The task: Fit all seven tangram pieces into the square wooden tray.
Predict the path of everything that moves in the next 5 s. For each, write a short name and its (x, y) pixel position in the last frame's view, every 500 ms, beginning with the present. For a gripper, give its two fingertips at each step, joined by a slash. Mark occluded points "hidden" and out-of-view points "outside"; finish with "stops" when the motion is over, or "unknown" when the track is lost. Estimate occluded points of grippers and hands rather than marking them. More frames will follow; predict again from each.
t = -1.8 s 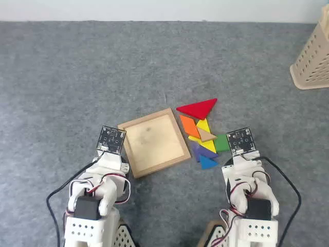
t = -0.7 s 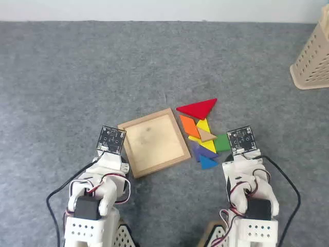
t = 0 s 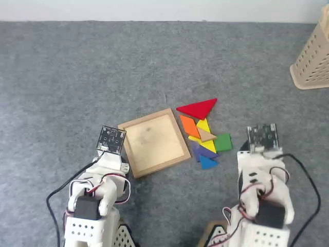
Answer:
red large triangle: (199, 109) (199, 109) (199, 109) (199, 109) (199, 109) (197, 110) (211, 115) (220, 119) (222, 120) (222, 120) (224, 117)
yellow large triangle: (204, 136) (204, 136) (204, 136) (204, 136) (204, 136) (204, 137) (207, 140) (210, 142) stops
tan small triangle: (206, 135) (206, 135) (206, 135) (206, 135) (206, 135) (206, 135) (209, 140) (212, 144) stops
purple medium triangle: (202, 153) (202, 153) (202, 153) (202, 153) (202, 153) (202, 153) (200, 157) (199, 159) stops
blue small triangle: (207, 163) (207, 163) (207, 163) (207, 163) (207, 163) (207, 163) (209, 171) (209, 178) stops
right gripper: (249, 155)/(253, 155) (221, 128)/(229, 127) (199, 106)/(210, 104) (197, 107)/(212, 105) (196, 109)/(213, 107) (195, 112)/(212, 109) (209, 116)/(225, 114) (225, 117)/(240, 117) (218, 120)/(237, 119) (209, 124)/(232, 122) (213, 122)/(234, 122)

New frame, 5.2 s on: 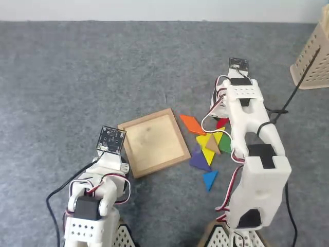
red large triangle: (225, 115) (224, 113) (225, 114) (229, 112) (229, 112) (229, 112) (232, 116) (240, 124) stops
right gripper: (217, 118)/(235, 119) (221, 109)/(239, 106) (214, 117)/(236, 109) (220, 114)/(237, 108) (221, 113)/(237, 107) (222, 113)/(237, 107) (223, 113)/(239, 108) (224, 115)/(243, 113) (196, 129)/(216, 122) (226, 127)/(249, 129) (224, 125)/(248, 132)

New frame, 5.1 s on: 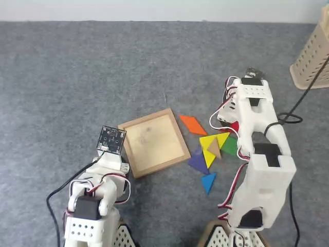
right gripper: (224, 125)/(248, 133) (225, 124)/(250, 131) (231, 123)/(255, 127) (230, 119)/(253, 132) (231, 117)/(252, 133) (230, 117)/(251, 134) (230, 116)/(250, 135) (227, 115)/(250, 131) (227, 117)/(251, 130) (229, 121)/(254, 131) (226, 120)/(247, 127)

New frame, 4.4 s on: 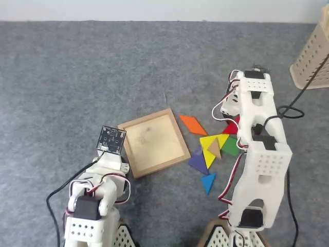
red large triangle: (241, 125) (237, 122) (233, 119) (229, 116) (187, 117) (164, 129) (159, 131) (159, 131) (164, 129) (177, 124) (191, 124)
orange parallelogram: (193, 125) (191, 124) (190, 123) (189, 122) (189, 122) (189, 122) (189, 122) (189, 122) (194, 122) (207, 120) (219, 120)
yellow large triangle: (212, 146) (210, 146) (208, 146) (206, 146) (206, 146) (207, 146) (207, 146) (207, 146) (209, 145) (217, 145) (231, 149)
tan small triangle: (214, 148) (213, 147) (211, 146) (210, 145) (210, 145) (210, 145) (210, 145) (210, 145) (212, 144) (219, 144) (230, 147)
green square: (231, 146) (230, 147) (229, 148) (228, 148) (229, 148) (229, 148) (229, 148) (229, 148) (230, 148) (236, 148) (247, 151)
purple medium triangle: (198, 162) (198, 163) (198, 164) (198, 165) (198, 165) (198, 165) (198, 165) (198, 165) (201, 165) (208, 167) (216, 172)
square wooden tray: (154, 142) (154, 142) (154, 142) (154, 142) (154, 142) (154, 142) (154, 142) (154, 142) (158, 139) (170, 133) (184, 134)
right gripper: (229, 121)/(256, 132) (227, 121)/(248, 128) (224, 120)/(241, 123) (222, 119)/(233, 119) (181, 120)/(193, 116) (160, 134)/(171, 126) (160, 129)/(173, 121) (172, 138)/(182, 131) (183, 142)/(190, 137) (197, 139)/(203, 136) (206, 142)/(212, 140)

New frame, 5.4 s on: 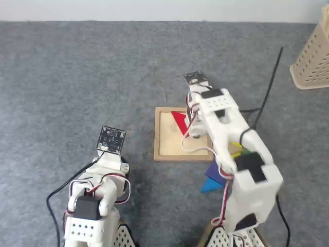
red large triangle: (189, 122) (181, 117) (180, 117) (177, 119) stops
yellow large triangle: (232, 149) (232, 149) (232, 150) (230, 154) (232, 156) (233, 156) (236, 151) (239, 145) (239, 143) (239, 143) (238, 146)
tan small triangle: (231, 148) (231, 148) (230, 147) (229, 147) hidden hidden hidden (238, 137) stops
green square: (248, 151) (248, 151) (248, 151) (248, 151) (249, 150) (251, 149) (254, 147) (258, 145) (257, 143) (259, 141) (262, 141)
right gripper: (197, 136)/(204, 134) (192, 127)/(198, 124) (190, 121)/(195, 119) (185, 122)/(191, 120) (206, 143)/(212, 140) (224, 157)/(230, 155) (229, 148)/(236, 146) (234, 140)/(242, 138) (225, 136)/(244, 134) (223, 135)/(247, 136) (230, 133)/(251, 136)

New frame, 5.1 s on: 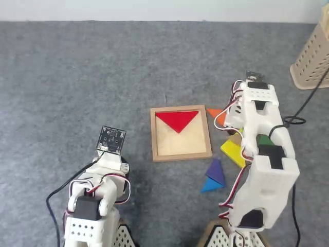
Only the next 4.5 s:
yellow large triangle: (238, 147) (238, 147) (238, 147) (238, 147) (243, 143) (242, 139) (242, 137) (243, 136) (243, 139) (241, 138)
tan small triangle: (238, 139) (238, 139) hidden hidden hidden hidden (239, 129) (241, 128) (241, 126) (240, 124)
right gripper: (231, 133)/(251, 136) (220, 145)/(243, 142) (219, 149)/(246, 145) (220, 149)/(247, 146) (229, 145)/(251, 144) (226, 134)/(251, 137) (225, 125)/(252, 131) (228, 127)/(252, 133) (230, 131)/(251, 135) (231, 125)/(250, 128)

